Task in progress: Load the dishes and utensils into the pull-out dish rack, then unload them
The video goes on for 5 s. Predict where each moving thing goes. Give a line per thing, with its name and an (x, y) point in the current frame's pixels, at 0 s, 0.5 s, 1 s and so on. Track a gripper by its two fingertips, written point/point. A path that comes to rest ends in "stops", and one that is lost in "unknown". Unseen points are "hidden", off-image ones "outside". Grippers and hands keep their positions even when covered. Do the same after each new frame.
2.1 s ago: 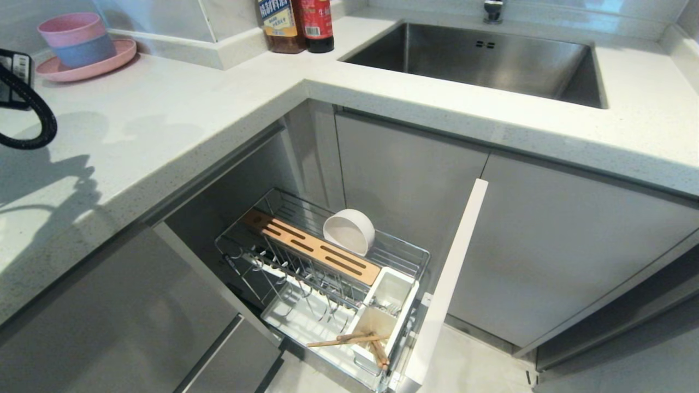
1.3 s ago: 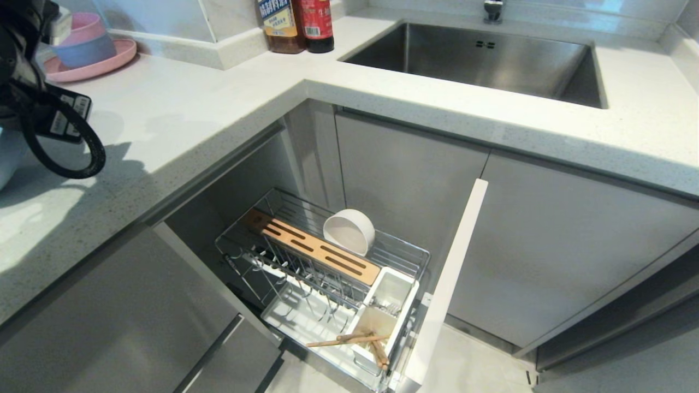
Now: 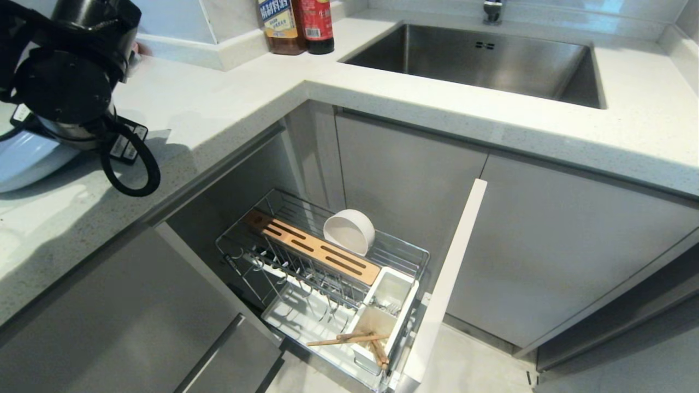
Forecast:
blue plate: (40, 147) (52, 140) (60, 139) (60, 139) (60, 139) hidden hidden (60, 139) stops
robot's left gripper: (95, 144)/(110, 150) (75, 128)/(123, 144) (49, 85)/(136, 106) (66, 63)/(141, 56) outside (199, 63)/(200, 62) (274, 161)/(275, 160) (309, 202)/(310, 201) (331, 226)/(332, 225) (329, 237)/(354, 222) (342, 233)/(376, 212)

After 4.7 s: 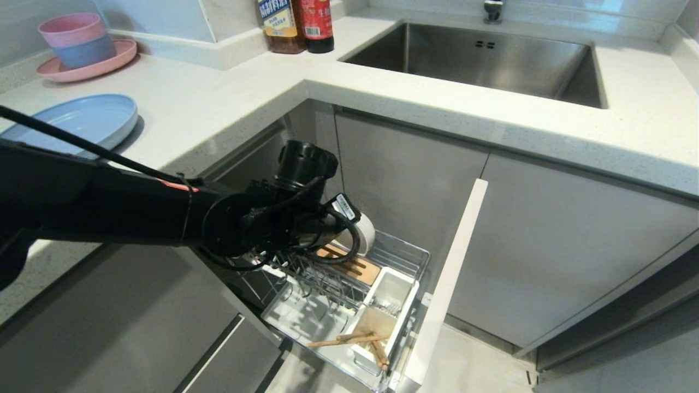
white bowl: (348, 233) (348, 233) (347, 231) (346, 230) (344, 227) (337, 210) (294, 153) (242, 85) (38, 26) hidden hidden
robot's left gripper: (332, 237)/(361, 219) (345, 233)/(381, 212) (346, 232)/(383, 211) (353, 224)/(372, 214) (361, 219)/(364, 217) (360, 200)/(361, 199) (361, 168)/(362, 167) (280, 54)/(281, 53) outside outside (6, 90)/(8, 89)

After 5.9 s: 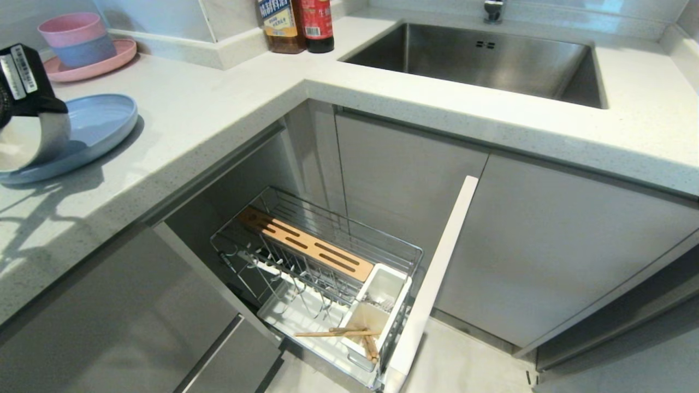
robot's left gripper: (61, 112)/(62, 112) (57, 112)/(59, 111) (51, 115)/(68, 111) (24, 119)/(89, 105) outside/(55, 42) outside outside (150, 1)/outside (281, 177)/(282, 177) (320, 221)/(321, 221) (344, 252)/(345, 251)

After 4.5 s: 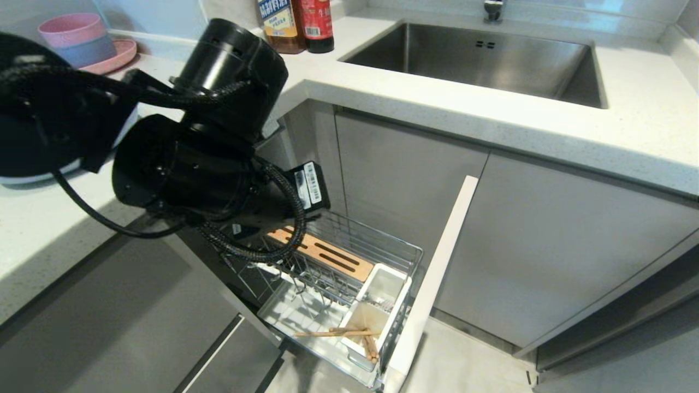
robot's left gripper: (318, 220)/(319, 219) (343, 250)/(344, 249) (358, 270)/(359, 269) (355, 276)/(356, 275) (342, 292)/(370, 272) (344, 312)/(386, 279) (342, 319)/(390, 282) (343, 318)/(389, 281) (344, 321)/(391, 283) stops

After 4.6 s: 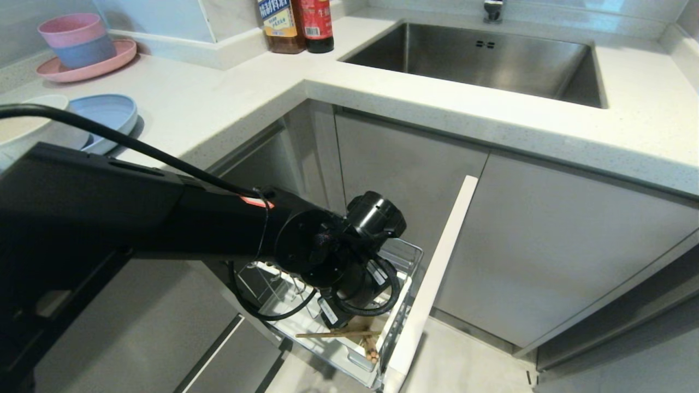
metal fork: hidden hidden hidden hidden (356, 295) (351, 288) (345, 282) (333, 262) (310, 205) hidden hidden
robot's left gripper: (346, 325)/(393, 287) (346, 324)/(393, 286) (357, 314)/(380, 296) (369, 306)/(370, 305) (365, 289)/(366, 288) (354, 278)/(355, 277) (346, 276)/(347, 276) (336, 266)/(337, 265) (285, 192)/(287, 190) (150, 43)/(151, 40) outside

